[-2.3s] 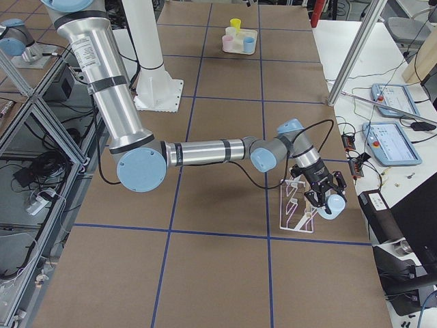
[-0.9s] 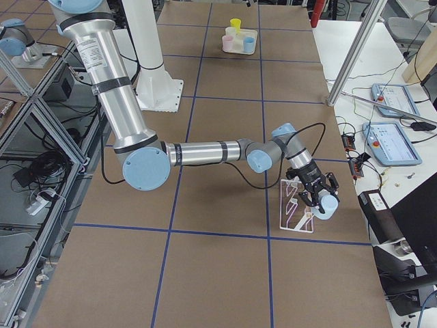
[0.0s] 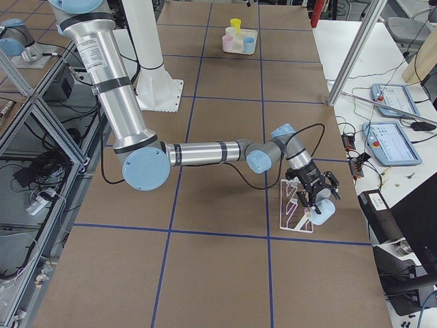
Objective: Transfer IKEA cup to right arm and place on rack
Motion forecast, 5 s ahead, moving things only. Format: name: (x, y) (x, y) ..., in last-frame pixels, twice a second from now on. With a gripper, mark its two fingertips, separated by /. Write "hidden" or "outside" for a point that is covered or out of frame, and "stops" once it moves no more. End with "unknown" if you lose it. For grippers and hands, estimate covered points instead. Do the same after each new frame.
robot's left gripper: (256, 3)/(250, 8) (256, 3)/(250, 8) (256, 3)/(250, 8) (257, 3)/(251, 8) (259, 4)/(254, 9) (259, 20)/(255, 25) (255, 32)/(251, 37) (253, 35)/(251, 40) (253, 38)/(252, 40) stops
robot's right gripper: (322, 214)/(337, 202) (321, 210)/(339, 196) (321, 188)/(340, 173) (295, 156)/(317, 150) (270, 118)/(287, 122) (259, 96)/(274, 103) (255, 89)/(269, 96) stops

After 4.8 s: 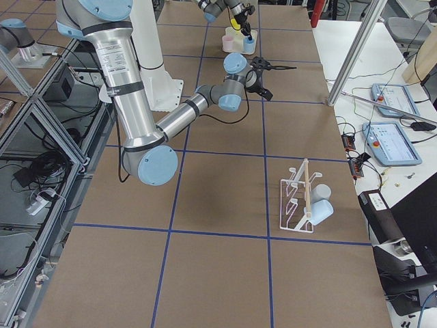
blue cup: (249, 44) (250, 40) (250, 37) (246, 35) (242, 34) (237, 40) (232, 47) (229, 51) stops
robot's left gripper: (252, 40)/(251, 41) (252, 39)/(251, 39) (253, 30)/(253, 30) (251, 25)/(251, 25) (244, 33)/(244, 33) (237, 44)/(237, 43) (233, 48)/(233, 47) (232, 51)/(232, 50) stops
robot's right gripper: (255, 91)/(269, 99) (254, 91)/(268, 99) (247, 88)/(261, 95) (236, 76)/(250, 82) (228, 66)/(241, 71) (224, 59)/(238, 64) (222, 59)/(235, 63) stops

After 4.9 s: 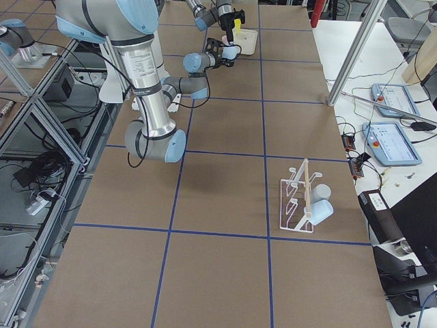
blue cup: (231, 53) (231, 53) (245, 64) (261, 77) (287, 94) (318, 119) (330, 155) (327, 165) (324, 168) (322, 171) (320, 175)
robot's left gripper: (233, 53)/(233, 51) (241, 48)/(239, 44) (252, 32)/(248, 34) (257, 11)/(251, 17) (256, 7)/(250, 13) stops
robot's right gripper: (223, 58)/(233, 61) (225, 58)/(234, 61) (234, 64)/(243, 66) (255, 84)/(266, 81) (282, 102)/(296, 93) (316, 126)/(331, 115) (328, 161)/(342, 151) (323, 172)/(336, 163) (320, 175)/(333, 166) stops

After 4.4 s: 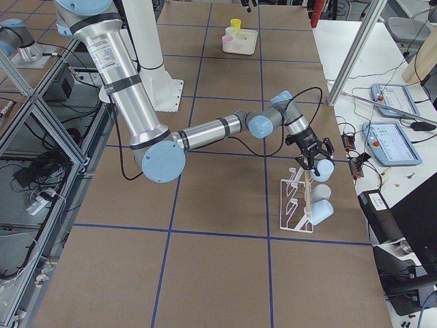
blue cup: (322, 170) (320, 174) (318, 177) (316, 180) stops
robot's left gripper: (256, 7)/(250, 13) (256, 7)/(250, 13) (256, 7)/(250, 13) (256, 7)/(250, 13) (256, 8)/(250, 13) (250, 7)/(243, 13) (246, 9)/(240, 16) (242, 12)/(237, 19) (241, 15)/(237, 20) (241, 17)/(238, 21) (241, 20)/(238, 22)
robot's right gripper: (319, 176)/(332, 167) (318, 176)/(331, 166) (314, 175)/(331, 162) (314, 161)/(332, 148) (293, 128)/(312, 121) (261, 95)/(274, 98) (240, 71)/(252, 79) (235, 68)/(247, 76) stops

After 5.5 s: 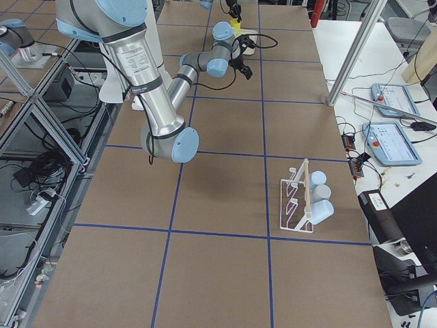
yellow cup: (236, 25) (236, 25) (239, 22) (246, 17) (248, 19) (247, 23) (245, 33) (241, 43) (239, 48) (236, 54) (237, 55)
robot's left gripper: (241, 22)/(240, 23) (238, 24)/(238, 24) (243, 19)/(243, 19) (251, 13)/(251, 13) (256, 5)/(256, 5) (253, 15)/(253, 15) (247, 36)/(247, 36) (241, 48)/(241, 48) (238, 53)/(238, 53) stops
robot's right gripper: (236, 70)/(248, 78) (236, 70)/(248, 78) (237, 70)/(249, 78) (239, 69)/(251, 77) (238, 66)/(250, 73) (232, 63)/(246, 70) (227, 60)/(241, 65) (226, 58)/(240, 64) stops

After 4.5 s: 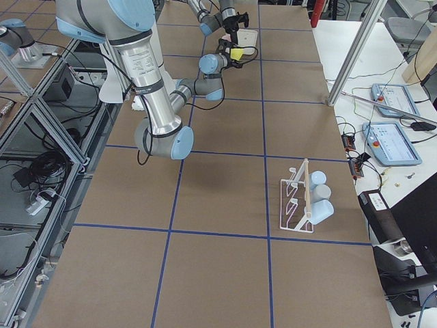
yellow cup: (236, 54) (237, 55) (238, 56) (243, 63) (256, 78) (269, 93) (277, 114) (281, 143) (284, 168) (289, 173) (293, 178)
robot's left gripper: (237, 54)/(237, 54) (237, 54)/(237, 54) (241, 52)/(241, 48) (249, 44)/(246, 41) (253, 21)/(248, 23) (258, 5)/(251, 9) (258, 1)/(251, 5) stops
robot's right gripper: (226, 57)/(240, 63) (229, 59)/(239, 62) (229, 60)/(239, 64) (236, 64)/(246, 68) (249, 74)/(259, 76) (264, 92)/(277, 90) (272, 129)/(288, 123) (272, 160)/(289, 153) (279, 175)/(295, 168) (284, 184)/(300, 176) (290, 185)/(305, 178)

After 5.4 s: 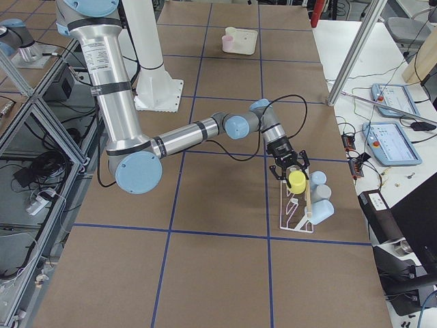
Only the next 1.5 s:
yellow cup: (296, 182) (293, 185) (291, 188) (289, 190)

